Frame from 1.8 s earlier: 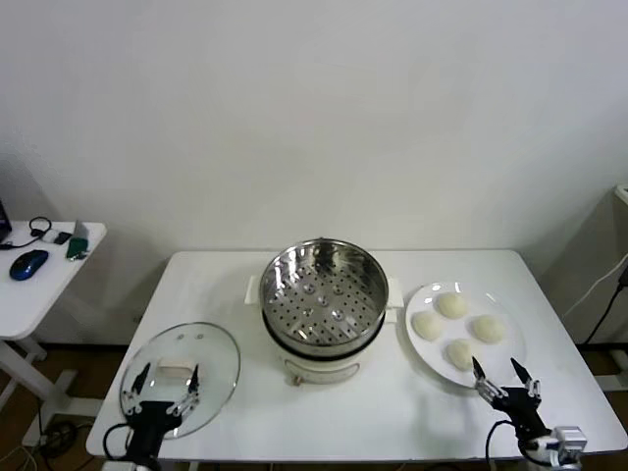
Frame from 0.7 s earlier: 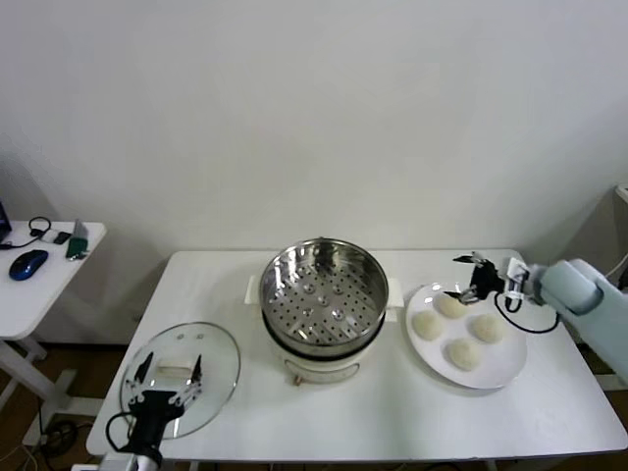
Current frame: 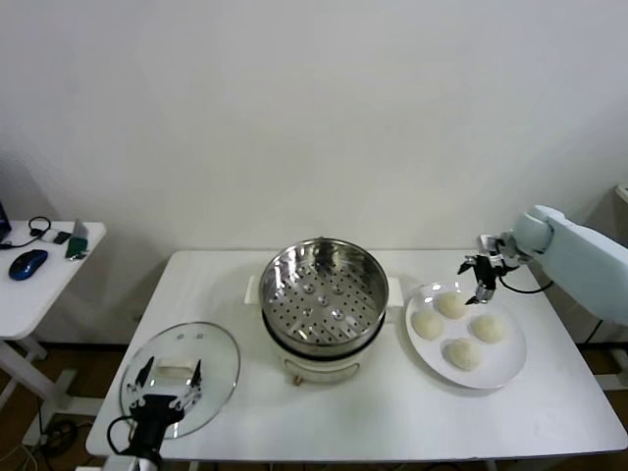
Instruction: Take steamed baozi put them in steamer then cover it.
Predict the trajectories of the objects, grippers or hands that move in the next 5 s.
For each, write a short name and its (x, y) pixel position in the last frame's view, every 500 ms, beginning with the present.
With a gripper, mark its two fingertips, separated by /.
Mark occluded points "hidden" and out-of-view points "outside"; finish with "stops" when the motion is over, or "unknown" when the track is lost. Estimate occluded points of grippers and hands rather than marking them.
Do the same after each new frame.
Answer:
white baozi: (451, 305) (451, 305) (449, 305) (449, 298) (413, 272) (353, 236) (333, 265) (324, 271) (321, 270) (318, 269) (315, 269)
robot's right gripper: (456, 280)/(463, 310) (450, 286)/(458, 314) (449, 292)/(456, 317) (447, 289)/(454, 311) (408, 238)/(422, 256) (334, 237)/(358, 249) (318, 262)/(342, 267) (309, 268)/(333, 272) (316, 247)/(351, 257) (413, 239)/(442, 268) (441, 293)/(455, 328)

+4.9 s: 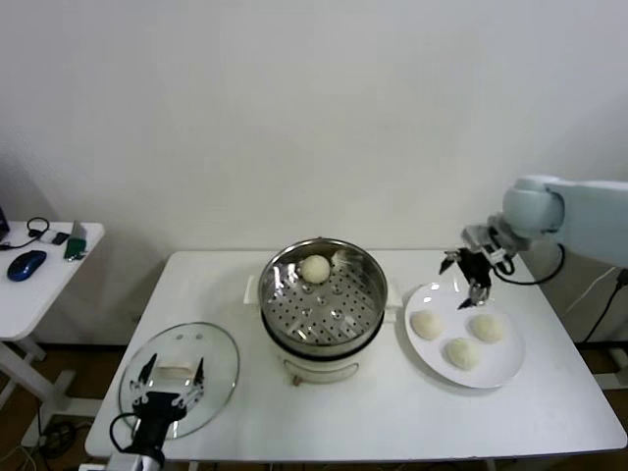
white baozi: (427, 325) (427, 325) (427, 320) (429, 313) (430, 306) (391, 297) (344, 287) (301, 283) (289, 293) stops
robot's left gripper: (151, 362)/(196, 365) (146, 366)/(191, 368) (143, 371)/(188, 373) (146, 371)/(191, 373) (148, 369)/(193, 371) (151, 361)/(197, 364) (145, 355)/(192, 357) (140, 353)/(187, 355) (142, 353)/(189, 355) (145, 350)/(192, 353) (146, 350)/(193, 352)
robot's right gripper: (441, 285)/(457, 320) (437, 304)/(447, 338) (428, 309)/(435, 341) (424, 308)/(429, 336) (428, 296)/(434, 323) (414, 239)/(426, 269) (330, 242)/(342, 274) (295, 268)/(307, 297) (284, 277)/(295, 307) (313, 265)/(328, 299) (424, 278)/(440, 314)

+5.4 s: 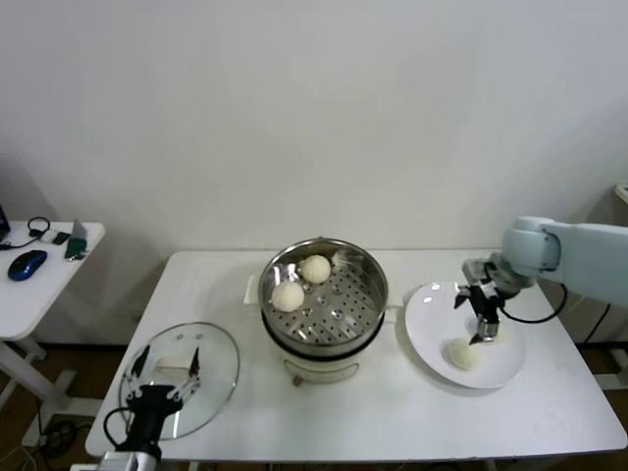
white baozi: (463, 354) (464, 353) (464, 351) (460, 332) (428, 293) (360, 248) (334, 302) (322, 324) stops
robot's right gripper: (457, 314)/(470, 350) (463, 332)/(474, 367) (461, 338)/(470, 371) (457, 335)/(468, 364) (428, 258)/(447, 283) (339, 243)/(371, 260) (308, 307)/(342, 314) (302, 319)/(340, 325) (362, 249)/(399, 266) (484, 266)/(509, 297) (497, 301)/(513, 334)

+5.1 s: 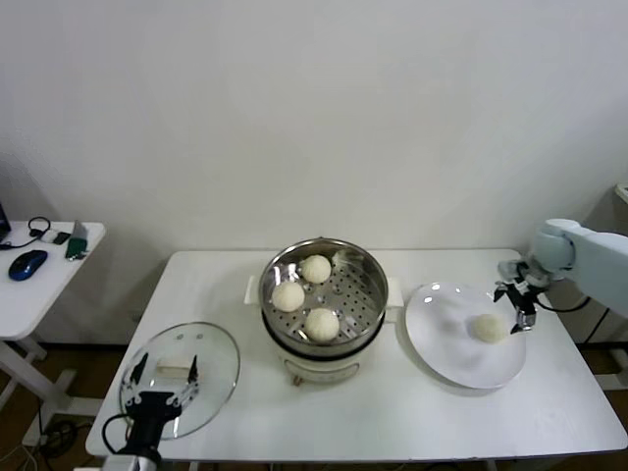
white baozi: (488, 329) (487, 324) (478, 305) (433, 248) (365, 257) (358, 274) (351, 291) stops
robot's left gripper: (143, 361)/(189, 363) (143, 363)/(190, 364) (147, 359)/(193, 362) (152, 354)/(198, 357) (147, 352)/(194, 354) (143, 354)/(190, 356) (142, 353)/(189, 354) (141, 348)/(188, 349) (122, 345)/(171, 350) (125, 346)/(161, 365) (152, 355)/(166, 376)
robot's right gripper: (495, 304)/(510, 337) (485, 315)/(496, 343) (482, 297)/(492, 321) (427, 227)/(439, 254) (356, 249)/(369, 276) (349, 279)/(362, 304) (345, 256)/(360, 289) (355, 179)/(341, 212) (434, 188)/(402, 205) (464, 282)/(430, 290) (463, 345)/(427, 349)

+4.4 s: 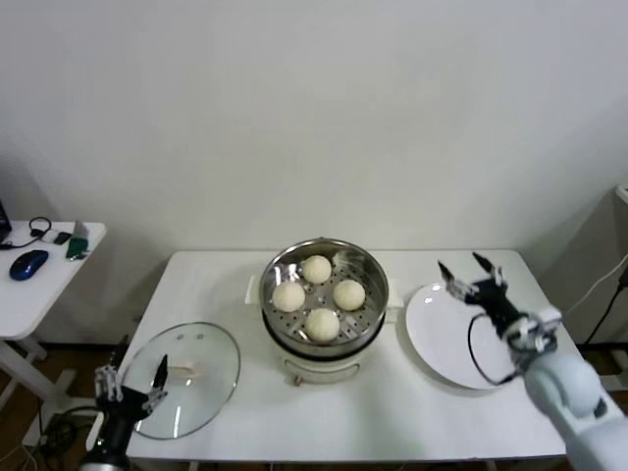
glass lid with white handle: (180, 380) (180, 380) (180, 380) (180, 380) (180, 380) (178, 379) (174, 374) (161, 333) (177, 289) (251, 279) (313, 281)
robot's left gripper: (118, 343)/(159, 360) (148, 355)/(165, 376) (156, 355)/(164, 375) (160, 358)/(166, 378) (160, 349)/(167, 369) (164, 357)/(166, 364) (162, 357)/(163, 359) (141, 319)/(143, 321) (138, 259)/(140, 262) (220, 254)/(222, 256) (298, 247)/(299, 250)
robot's right gripper: (465, 257)/(431, 266) (464, 340)/(428, 345) (467, 355)/(430, 358) (469, 361)/(431, 363) (467, 367)/(429, 368) (467, 368)/(428, 369) (467, 371)/(428, 372) (469, 377)/(430, 379) stops

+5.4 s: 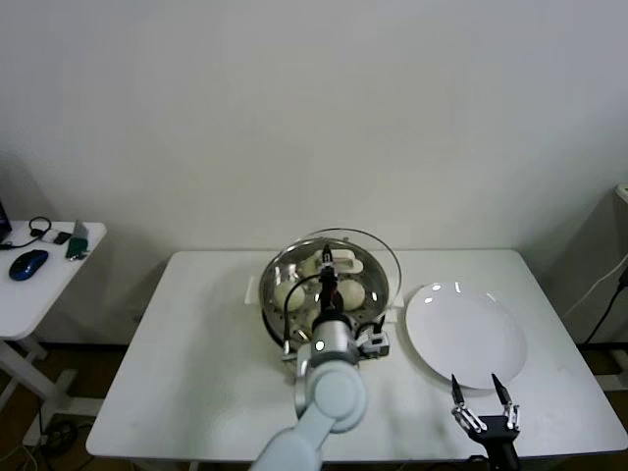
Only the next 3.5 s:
glass lid with white handle: (338, 283) (328, 288) (322, 291) stops
robot's left gripper: (319, 251)/(319, 254) (311, 258)/(311, 261) (304, 263)/(304, 266) (306, 266)/(306, 272) (306, 257)/(312, 280) (269, 263)/(293, 289) (177, 297)/(220, 309) (173, 339)/(214, 346)
robot's right gripper: (479, 378)/(440, 380) (484, 378)/(445, 379) (484, 380)/(445, 380) (484, 378)/(445, 379) (482, 378)/(443, 378) (483, 373)/(443, 372) stops

